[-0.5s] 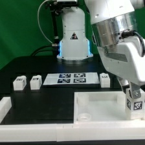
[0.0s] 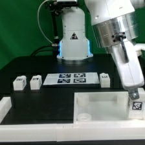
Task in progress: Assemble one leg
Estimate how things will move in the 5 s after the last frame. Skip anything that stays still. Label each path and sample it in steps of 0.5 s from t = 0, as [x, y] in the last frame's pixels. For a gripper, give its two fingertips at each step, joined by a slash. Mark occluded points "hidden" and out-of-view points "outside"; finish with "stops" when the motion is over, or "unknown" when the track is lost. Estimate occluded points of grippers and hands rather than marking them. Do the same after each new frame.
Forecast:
gripper: [132, 92]/[134, 97] [127, 89]/outside [125, 92]/outside [129, 92]/outside [133, 92]/[144, 95] [138, 92]/[141, 95] [134, 90]/outside [122, 97]/outside [122, 99]/outside [128, 98]/[142, 98] [129, 96]/[135, 99]

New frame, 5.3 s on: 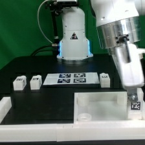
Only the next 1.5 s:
gripper: [132, 95]/[134, 99] [131, 94]/[138, 100] [125, 95]/outside [126, 93]/outside

